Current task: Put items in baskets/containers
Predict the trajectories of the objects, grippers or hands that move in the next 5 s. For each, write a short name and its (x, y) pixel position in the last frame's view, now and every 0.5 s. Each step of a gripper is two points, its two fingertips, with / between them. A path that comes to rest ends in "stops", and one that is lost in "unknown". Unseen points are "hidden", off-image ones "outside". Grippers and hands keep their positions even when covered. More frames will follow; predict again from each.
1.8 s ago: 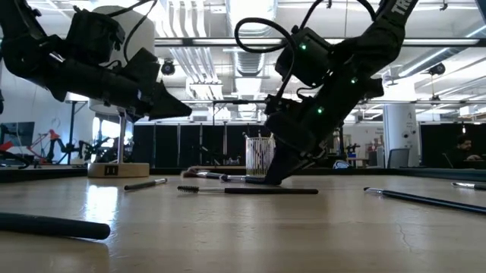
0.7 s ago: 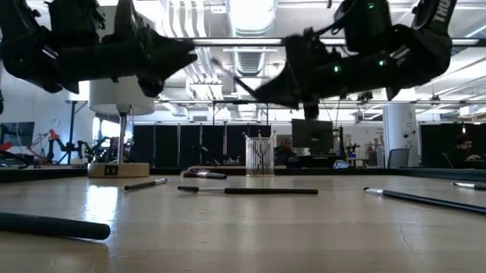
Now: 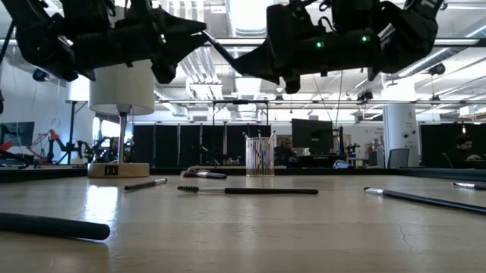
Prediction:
short black makeup brush: (222, 52) (220, 53) (227, 62) (246, 88) (251, 123) (256, 149) (261, 152) stops
black spoolie brush: (248, 190) (248, 190) (248, 190) (248, 190) (248, 190) (248, 190) (248, 190) (248, 190) (248, 190) (248, 190) (269, 192)
robot's left gripper: (208, 38)/(207, 28) (214, 35)/(214, 29) (226, 40)/(227, 40) (249, 72)/(249, 72) (258, 107)/(258, 106) (253, 125)/(256, 124) (242, 87)/(243, 86) (213, 84)/(213, 84) (192, 99)/(192, 99) (190, 105)/(190, 105) (189, 108)/(189, 108)
robot's right gripper: (233, 66)/(234, 68) (232, 68)/(233, 69) (242, 106)/(247, 107) (269, 144)/(269, 144) (269, 143)/(269, 143) (269, 142)/(269, 142) (268, 141)/(268, 141) (287, 123)/(288, 123) (346, 114)/(346, 115) (299, 146)/(297, 149) (298, 191)/(296, 189)

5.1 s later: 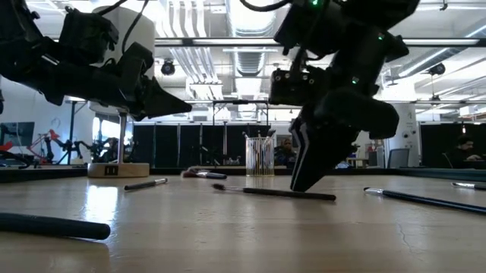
black spoolie brush: (274, 193) (273, 194) (271, 195) (268, 196) (260, 195) (256, 144) (253, 61) (238, 29) (221, 26) stops
robot's left gripper: (189, 108)/(189, 108) (188, 112)/(188, 112) (188, 113)/(188, 113) (188, 113)/(188, 113) (187, 115)/(187, 115) (186, 119)/(187, 117) (193, 62)/(192, 57) (202, 14)/(198, 6) (209, 5)/outside (210, 8)/(207, 1) (226, 12)/(224, 5)
robot's right gripper: (299, 195)/(296, 193) (282, 168)/(283, 168) (283, 196)/(286, 196) (265, 169)/(268, 172) (262, 203)/(265, 201) (275, 191)/(274, 191) (251, 61)/(252, 61) (236, 26)/(236, 26) (219, 21)/(219, 22) (219, 21)/(219, 21) (217, 16)/(217, 16)

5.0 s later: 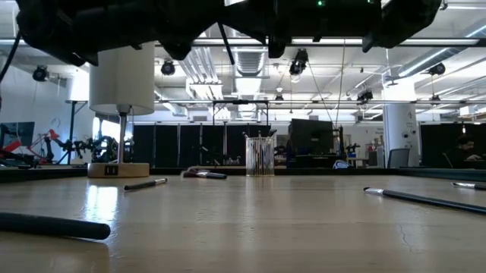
black spoolie brush: (220, 23) (199, 35) (199, 44) (199, 45) (198, 46) (199, 45) (214, 48) (249, 78) (257, 114) (263, 113) (265, 121)
robot's left gripper: (226, 12)/(224, 5) (225, 13)/(225, 13) (225, 31)/(225, 30) (225, 32)/(225, 32) (225, 32)/(225, 31) (225, 36)/(225, 33) (208, 54)/(209, 49) (194, 72)/(196, 69) stops
robot's right gripper: (217, 16)/(217, 16) (218, 28)/(218, 28) (228, 35)/(228, 35) (224, 8)/(228, 16) outside/(215, 3) (214, 5)/(214, 5) (238, 34)/(238, 34) (254, 60)/(254, 60) (262, 95)/(262, 95) (265, 87)/(265, 87) (264, 106)/(264, 106)

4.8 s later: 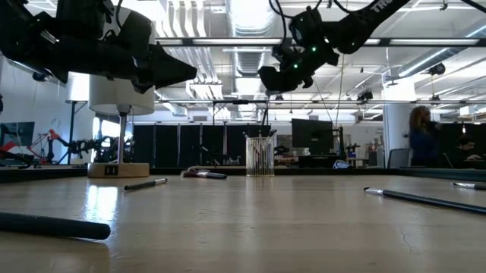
black spoolie brush: (266, 113) (263, 133) (261, 152) stops
robot's left gripper: (194, 75)/(195, 71) (194, 74)/(195, 71) (194, 76)/(195, 73) (183, 106)/(183, 106) (88, 125)/(87, 125) outside outside outside outside (28, 145)/(27, 145) (3, 163)/outside
robot's right gripper: (266, 94)/(266, 94) (263, 114)/(264, 114) (273, 108)/(276, 108) (280, 90)/(281, 90) (296, 75)/(296, 75) (298, 79)/(298, 79) stops

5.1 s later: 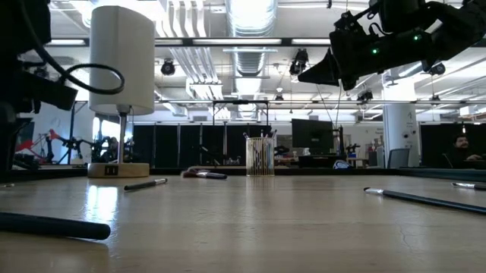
thin black makeup brush: (2, 187) (2, 187) (16, 181) (60, 153) (176, 80) (225, 50) (231, 48) (231, 50) (250, 86) (257, 127) (257, 143)
robot's left gripper: outside outside (13, 190)/(13, 190) (97, 145)/(97, 145) (207, 50)/(207, 50) (234, 9)/(234, 9) (234, 13)/(234, 13) (234, 16)/(234, 16) (231, 39)/(232, 34) (225, 58)/(226, 53) (224, 59)/(225, 55)
robot's right gripper: (298, 79)/(298, 79) (298, 79)/(298, 79) (298, 79)/(298, 79) (298, 79)/(298, 79) (298, 82)/(298, 82) (265, 64)/(265, 65) (239, 38)/(239, 47) (225, 30)/(225, 33) (245, 75)/(245, 75) (252, 112)/(253, 112) (248, 125)/(251, 126)

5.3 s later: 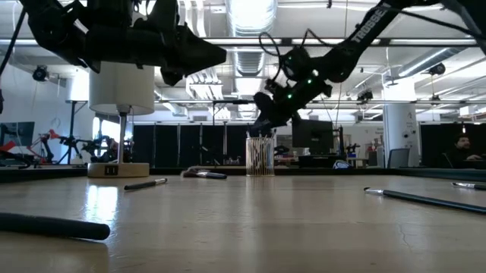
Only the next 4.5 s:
black brush with silver ferrule: (146, 184) (146, 184) (146, 184) (146, 184) (146, 184) (146, 184) (133, 183) (131, 170) (183, 120) (217, 92)
robot's left gripper: (224, 59)/(225, 55) (223, 67)/(224, 64) (241, 76)/(242, 74) (243, 103)/(243, 103) (195, 147)/(201, 146) (163, 170)/(170, 171) (153, 187)/(158, 187) (173, 163)/(173, 163) (218, 81)/(218, 81) (231, 51)/(231, 51)
robot's right gripper: (253, 128)/(257, 129) (275, 102)/(276, 102) (275, 79)/(276, 79) (280, 112)/(280, 112) (290, 117)/(290, 117) (290, 116)/(290, 116) (290, 117)/(290, 117) (290, 117)/(290, 117) (291, 117)/(291, 117) (283, 104)/(283, 104)

